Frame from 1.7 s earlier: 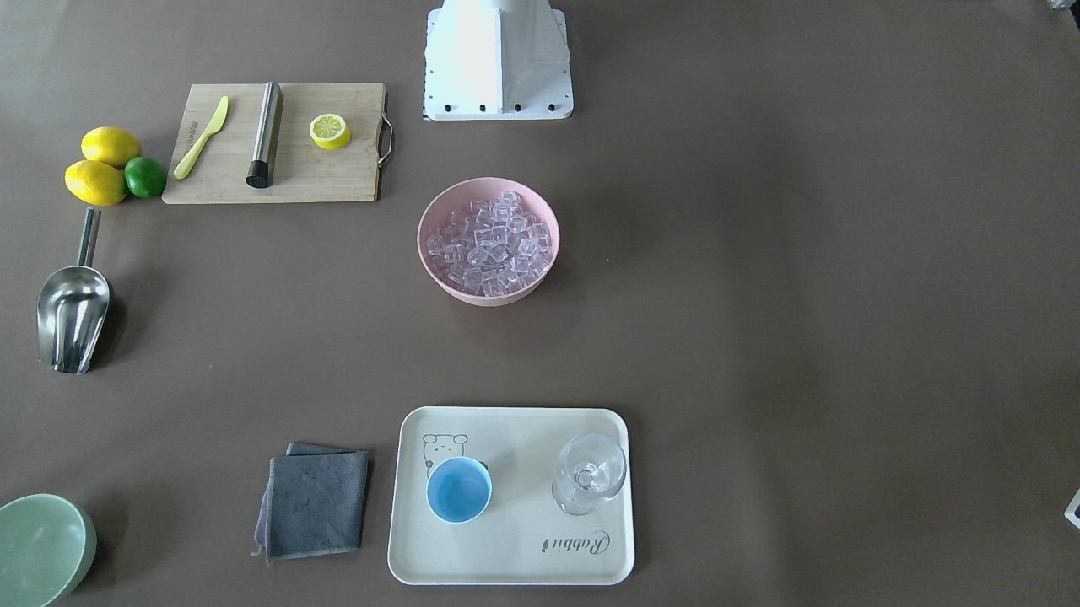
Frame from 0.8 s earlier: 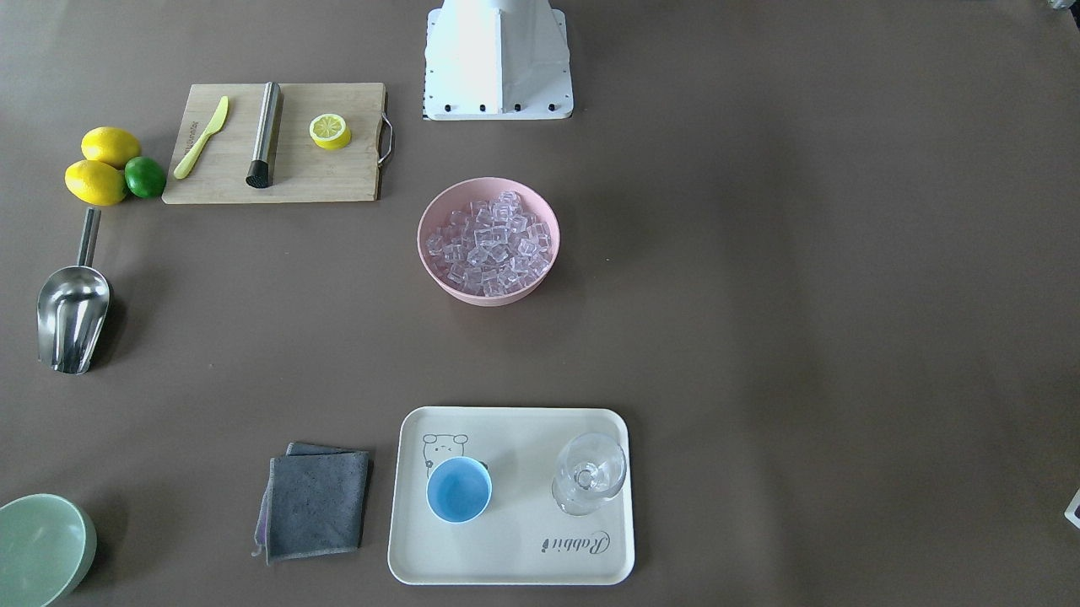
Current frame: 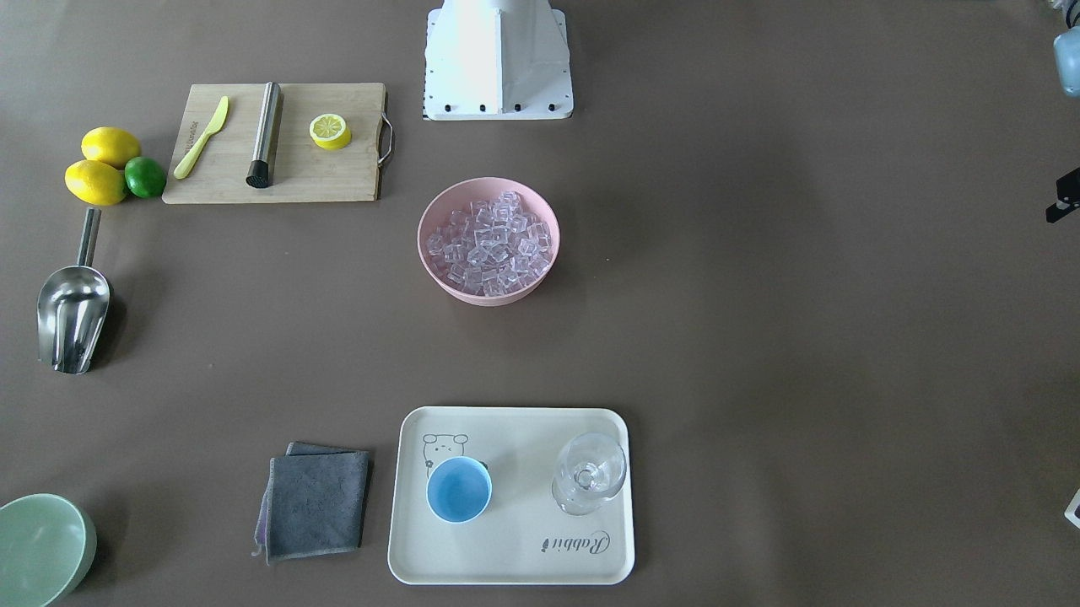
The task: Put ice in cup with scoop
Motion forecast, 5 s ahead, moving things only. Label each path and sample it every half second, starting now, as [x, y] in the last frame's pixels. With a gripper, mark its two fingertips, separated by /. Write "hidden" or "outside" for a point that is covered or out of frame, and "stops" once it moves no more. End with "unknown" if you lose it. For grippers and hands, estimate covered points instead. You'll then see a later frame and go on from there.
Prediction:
metal scoop: [74, 303] [74, 303] [74, 303] [74, 303] [74, 303] [72, 303] [71, 303] [48, 310] [39, 316] [45, 322] [127, 295]
robot's left gripper: outside/[1056, 212] [1003, 282]/[940, 248] [870, 302]/[823, 261] [783, 301]/[748, 254] [744, 314]/[719, 266] [699, 316]/[681, 268] [653, 304]/[636, 255] [614, 289]/[593, 241] [600, 292]/[579, 245] [580, 290]/[561, 243] [575, 289]/[561, 242]
robot's right gripper: outside outside [63, 246]/[9, 235] [110, 242]/[51, 237] [124, 238]/[68, 234] [118, 233]/[78, 230] [113, 229]/[91, 228] [92, 229]/[77, 231] [42, 238]/[25, 242] [44, 239]/[27, 246] [42, 211]/[24, 220]

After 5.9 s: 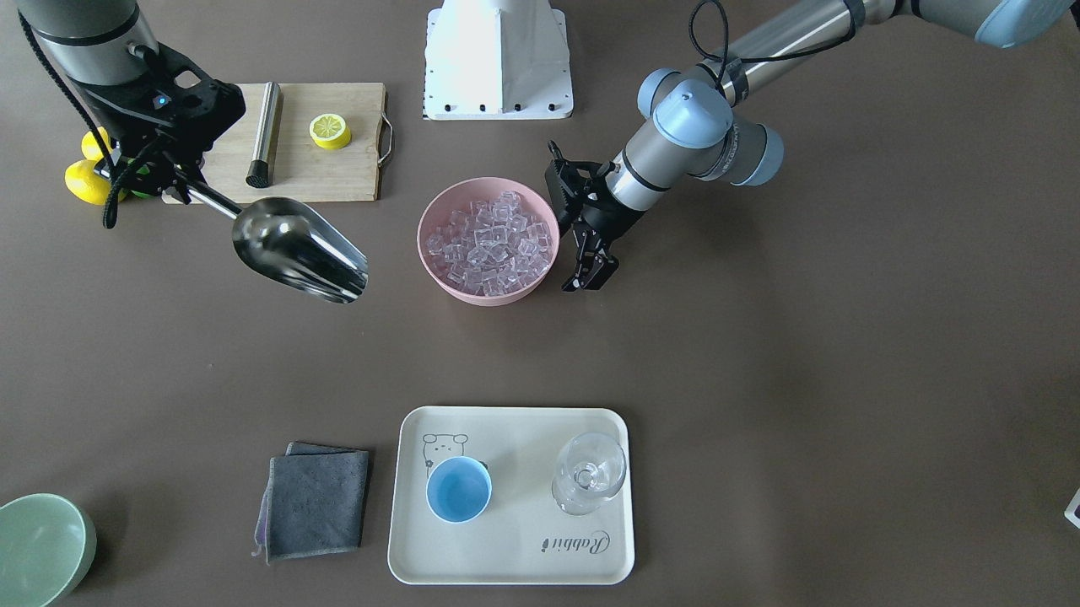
metal scoop: [285, 243] [326, 231] [366, 219] [400, 213] [419, 220] [435, 227] [435, 231] [437, 236] stops
robot's left gripper: [565, 290]/[552, 243] [566, 288]/[553, 240] [561, 282]/[549, 234] [560, 280]/[547, 232] [561, 279]/[547, 232] [563, 277]/[551, 229] [564, 277]/[551, 229] [564, 277]/[550, 229] [561, 275]/[546, 227] [554, 271]/[538, 223] [552, 270]/[534, 222]
robot's right gripper: [197, 190]/[185, 202] [271, 149]/[261, 160] [302, 131]/[294, 142] [317, 146]/[309, 158] [344, 156]/[337, 167] [365, 167]/[359, 178] [366, 177]/[360, 188] [352, 195]/[347, 206] [353, 209]/[348, 220] [355, 205]/[350, 215] [365, 210]/[360, 221]

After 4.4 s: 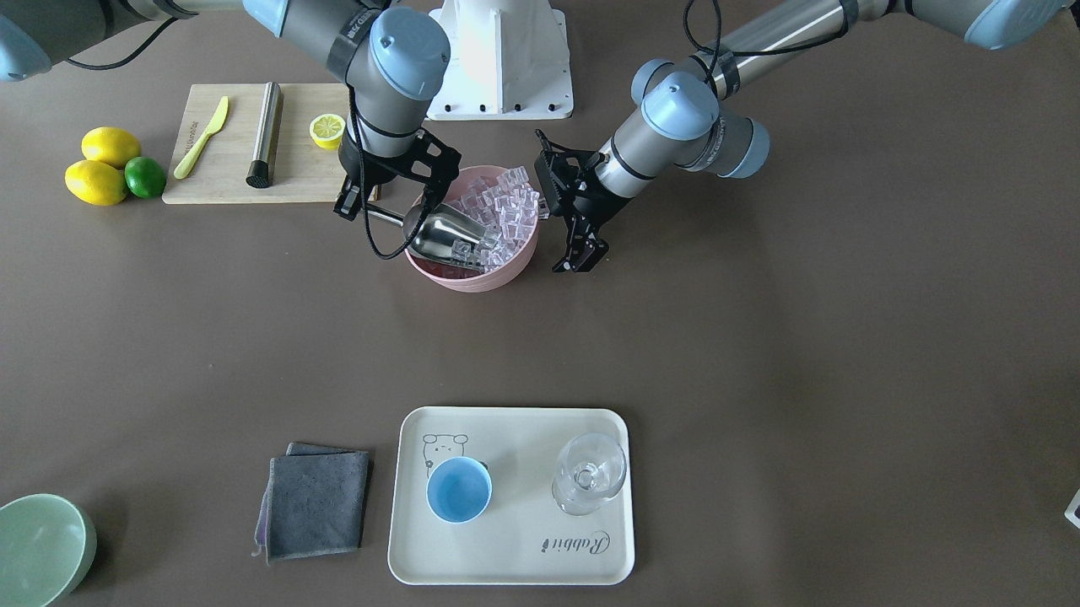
metal scoop: [440, 233] [442, 237] [443, 242] [432, 253] [395, 280] [357, 306] [362, 353] [371, 402] [377, 441] [374, 453] [374, 452]
robot's left gripper: [555, 271]/[539, 223] [552, 270]/[535, 223] [551, 271]/[533, 223] [552, 271]/[534, 223] [556, 270]/[539, 223] [572, 262]/[553, 214] [612, 254]/[591, 204] [654, 244]/[625, 195] [729, 265]/[684, 223] [882, 279]/[810, 253] [1071, 252]/[992, 245]
robot's right gripper: [354, 204]/[349, 215] [364, 209]/[359, 220] [364, 215]/[358, 227] [355, 216]/[349, 228] [343, 219]/[336, 231] [297, 248]/[286, 260] [282, 316]/[269, 328] [283, 350]/[270, 363] [280, 356]/[267, 370] [275, 358]/[262, 373] [261, 363]/[248, 379]

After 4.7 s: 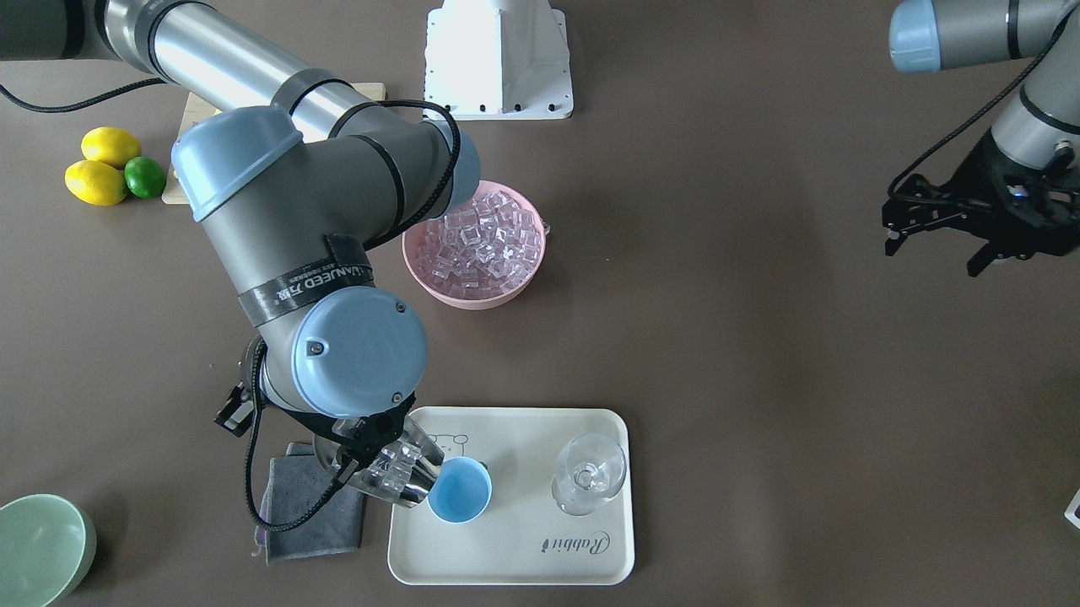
metal scoop: [373, 457] [374, 449] [376, 441] [368, 452] [358, 465] [261, 425] [121, 368] hidden hidden hidden [5, 329]
robot's left gripper: [960, 270]/[883, 251] outside/[1044, 250] outside outside outside outside outside outside outside outside outside
robot's right gripper: [270, 361]/[257, 376] [264, 362]/[251, 378] [270, 356]/[259, 372] [260, 358]/[249, 374] [250, 370]/[237, 386] [216, 345]/[203, 361] [87, 268]/[67, 278] [16, 232]/outside [1, 247]/outside [11, 259]/outside [19, 259]/outside

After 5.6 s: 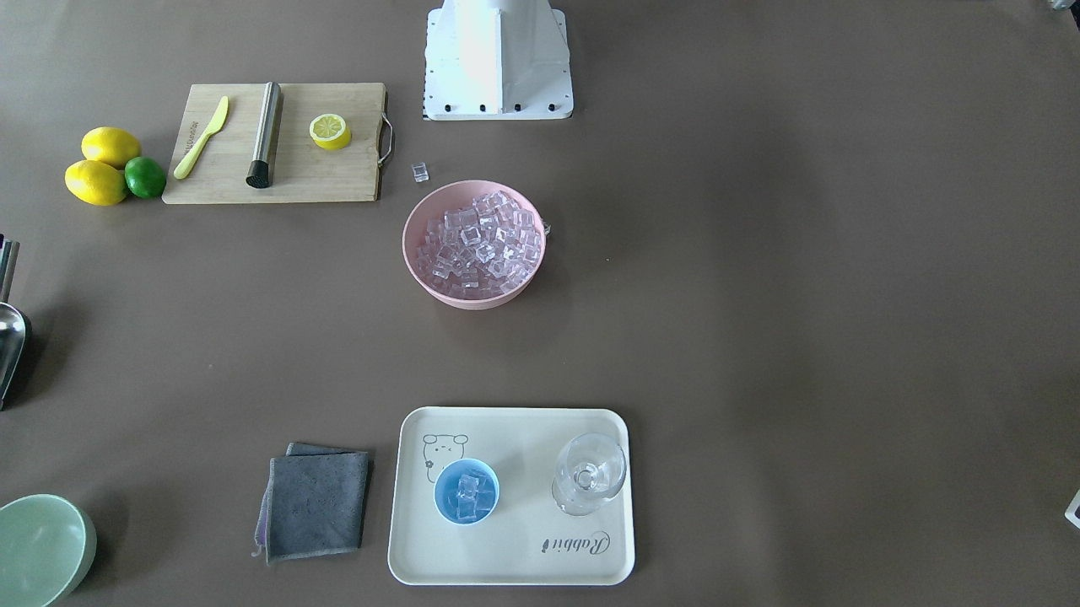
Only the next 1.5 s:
robot's right gripper: [4, 242]/outside outside outside outside

